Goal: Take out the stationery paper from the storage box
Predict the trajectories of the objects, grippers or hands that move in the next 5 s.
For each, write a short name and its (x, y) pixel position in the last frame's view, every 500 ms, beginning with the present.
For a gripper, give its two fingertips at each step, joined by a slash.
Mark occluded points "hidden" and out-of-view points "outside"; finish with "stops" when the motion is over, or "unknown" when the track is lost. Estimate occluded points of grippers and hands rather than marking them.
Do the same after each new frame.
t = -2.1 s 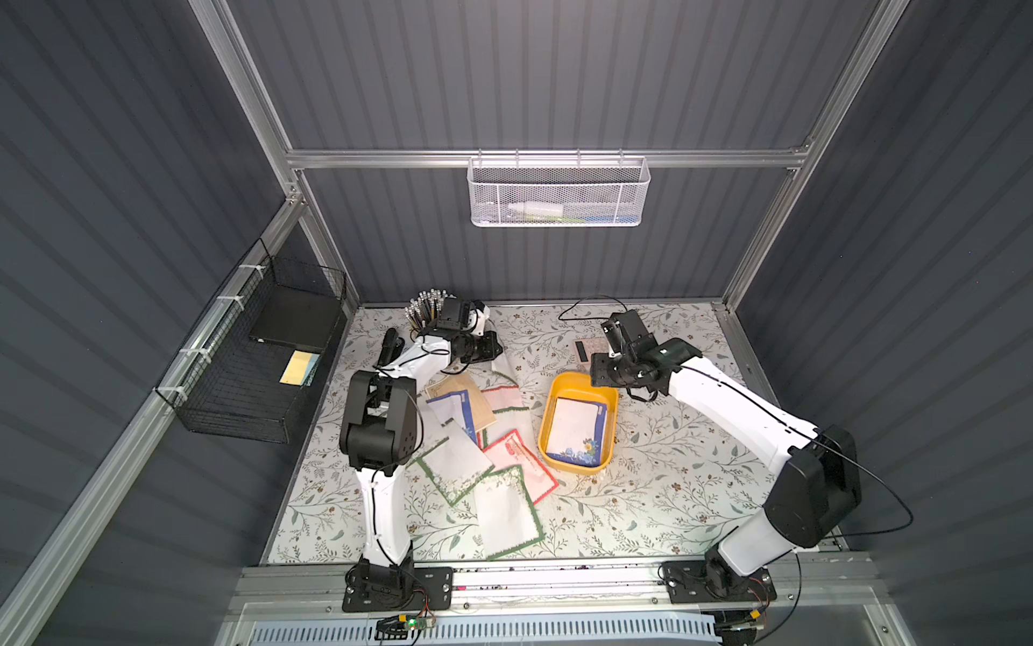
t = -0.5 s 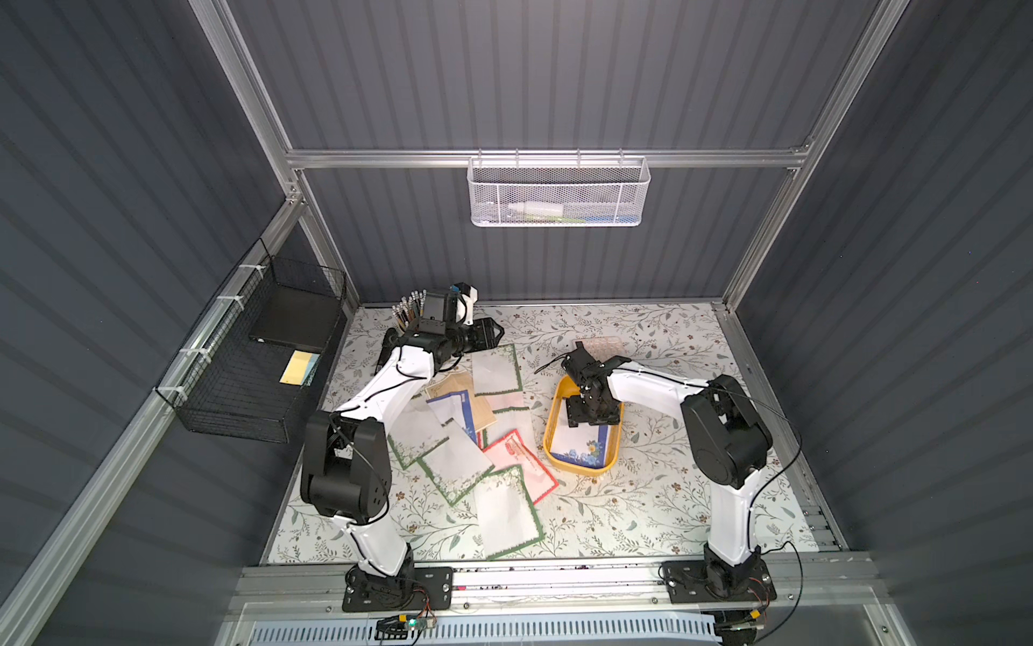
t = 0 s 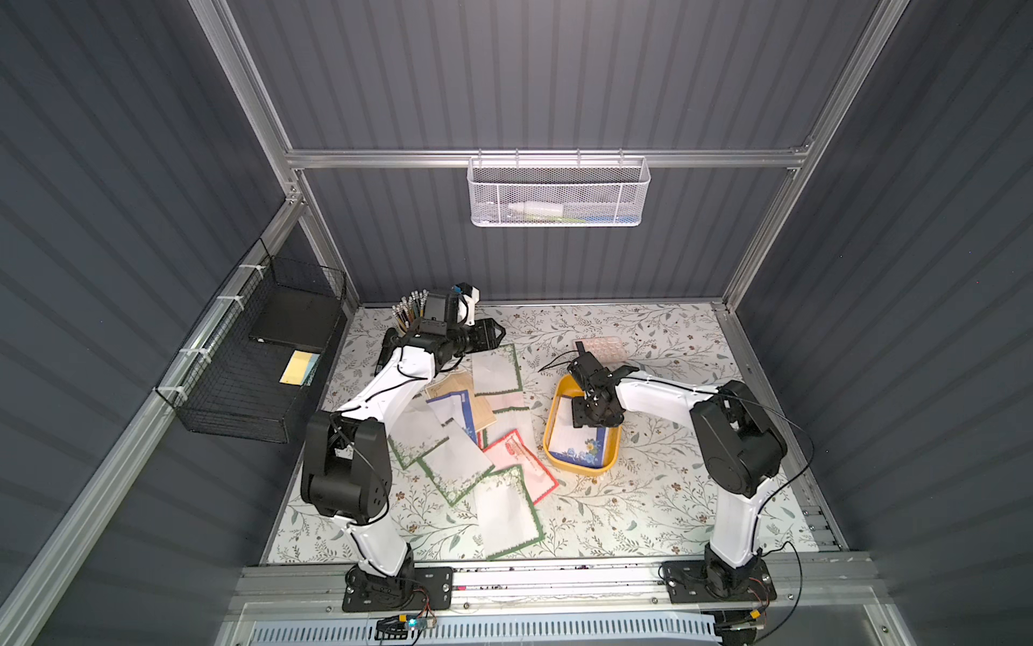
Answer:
blue-bordered paper: (578, 431) (573, 428) (573, 428) (573, 428) (573, 428) (573, 428) (573, 427) (575, 422) (551, 390) (516, 352) (511, 359)
left gripper: (504, 339)/(504, 328) (504, 341)/(504, 331) (520, 375)/(520, 365) (554, 407)/(552, 399) (561, 417)/(560, 405) (562, 424)/(562, 409) (565, 426)/(565, 412) (567, 417)/(567, 410) (542, 388)/(542, 383) (508, 356)/(508, 351) (513, 366)/(513, 361)
right gripper: (575, 426)/(573, 404) (570, 417)/(568, 407) (568, 415)/(568, 407) (568, 415)/(568, 407) (568, 415)/(568, 407) (569, 415)/(569, 407) (570, 416)/(570, 406) (580, 417)/(579, 399) (590, 413)/(588, 389) stops

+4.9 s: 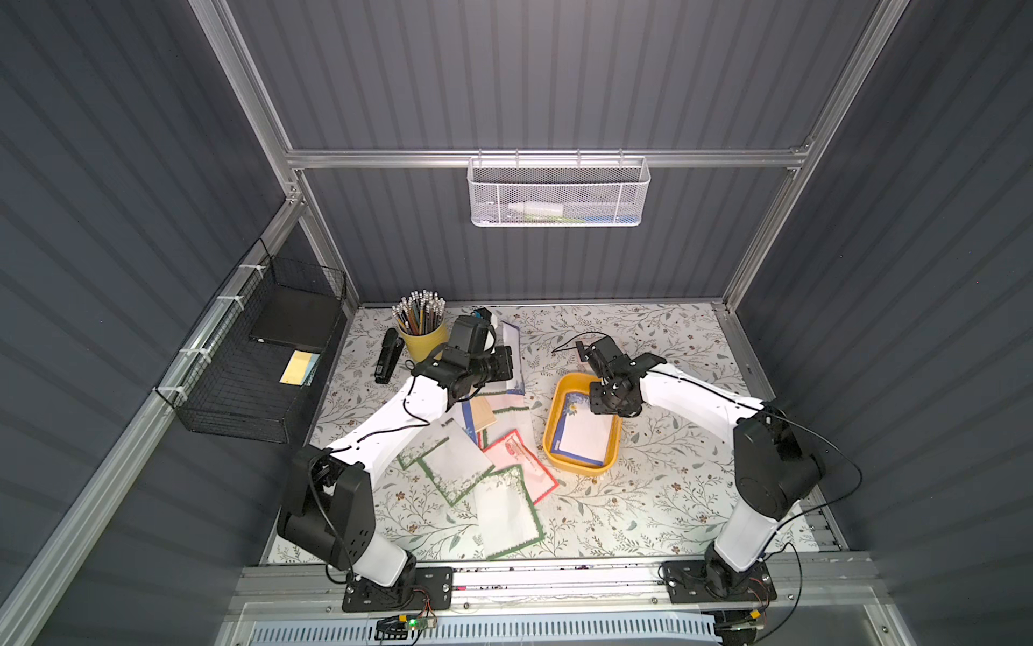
blue-bordered paper: (508, 359) (520, 363) (526, 371) (533, 380) stops
left gripper: (512, 365)/(512, 360) (518, 368)/(518, 363) (514, 369)/(514, 358) (509, 370)/(509, 352) (516, 372)/(516, 356) (531, 372)/(531, 362) (541, 379)/(541, 372) (545, 386)/(545, 379) (547, 392)/(547, 386) stops
right gripper: (592, 412)/(591, 388) (591, 417)/(587, 392) (590, 420)/(587, 396) (589, 424)/(586, 400) (584, 425)/(581, 402) (571, 417)/(570, 406) (570, 415)/(570, 403) (575, 415)/(574, 397) (581, 411)/(579, 389) stops

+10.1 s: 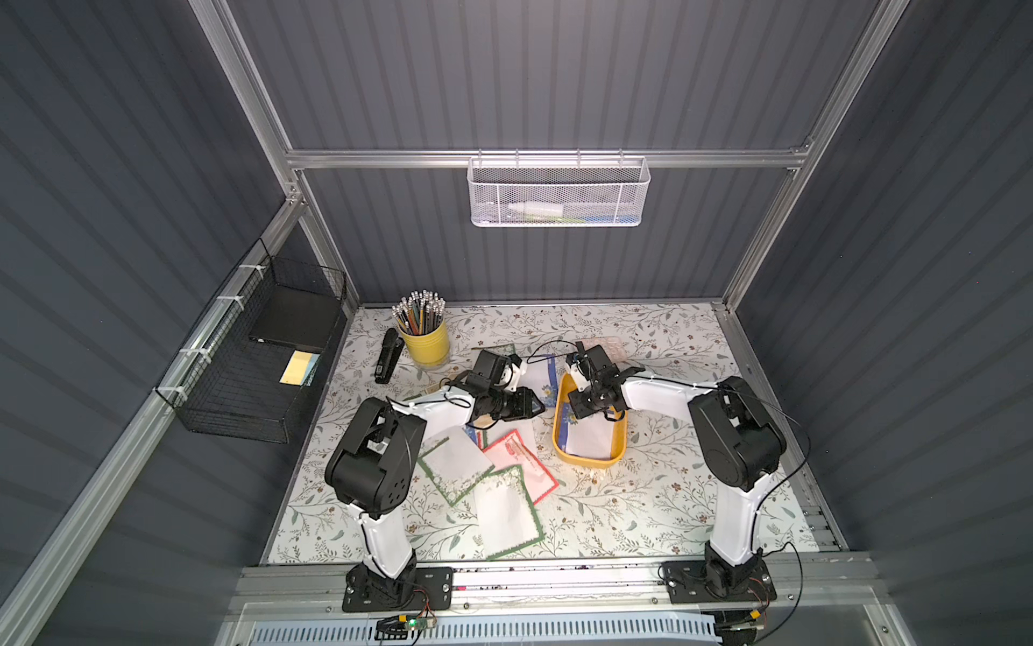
blue-bordered paper: (587, 425) (589, 425) (589, 425) (589, 424) (588, 422) (585, 419) (592, 410) (593, 397) (589, 392) stops
left gripper: (546, 410)/(544, 404) (546, 410)/(544, 404) (546, 413)/(544, 407) (546, 416)/(544, 410) (545, 418)/(543, 411) (543, 419)/(541, 413) (549, 400)/(548, 393) (559, 389)/(559, 382) (565, 396)/(565, 389) (569, 400)/(569, 394) (571, 400)/(571, 395)
right gripper: (576, 417)/(568, 399) (576, 388)/(570, 363) (567, 411)/(566, 388) (563, 416)/(563, 394) (566, 416)/(566, 398) (570, 414)/(570, 402) (583, 401)/(583, 393) (589, 386)/(589, 379) stops

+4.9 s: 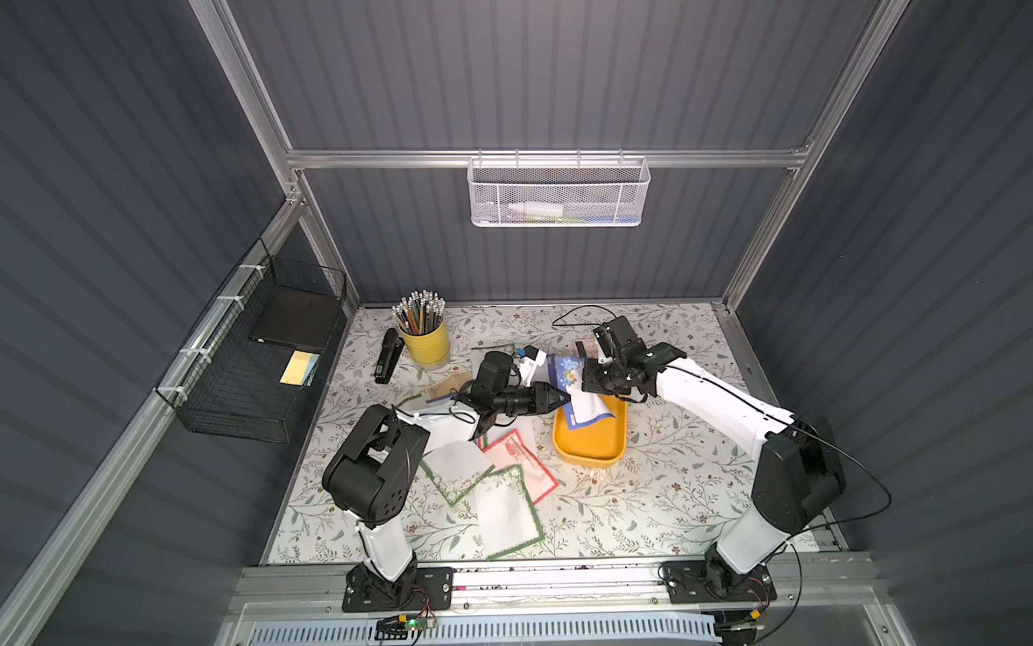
blue-bordered paper: (583, 392) (583, 392) (574, 383) (527, 366) (506, 365) (514, 376) (521, 384) stops
left gripper: (571, 401)/(571, 396) (570, 397)/(570, 394) (560, 387)/(560, 384) (517, 372)/(517, 368) (492, 371)/(492, 363) (492, 381)/(491, 368) (484, 377)/(482, 357) (451, 359)/(441, 341) (448, 376)/(410, 371) (455, 378)/(401, 379) (442, 369)/(391, 369)
right gripper: (583, 383)/(583, 376) (583, 383)/(583, 376) (588, 390)/(588, 368) (590, 392)/(590, 368) (589, 394)/(589, 369) (589, 396)/(589, 371) (594, 393)/(595, 368) (630, 392)/(636, 362) (660, 415)/(672, 384) (676, 423)/(693, 398) (676, 410)/(691, 386)

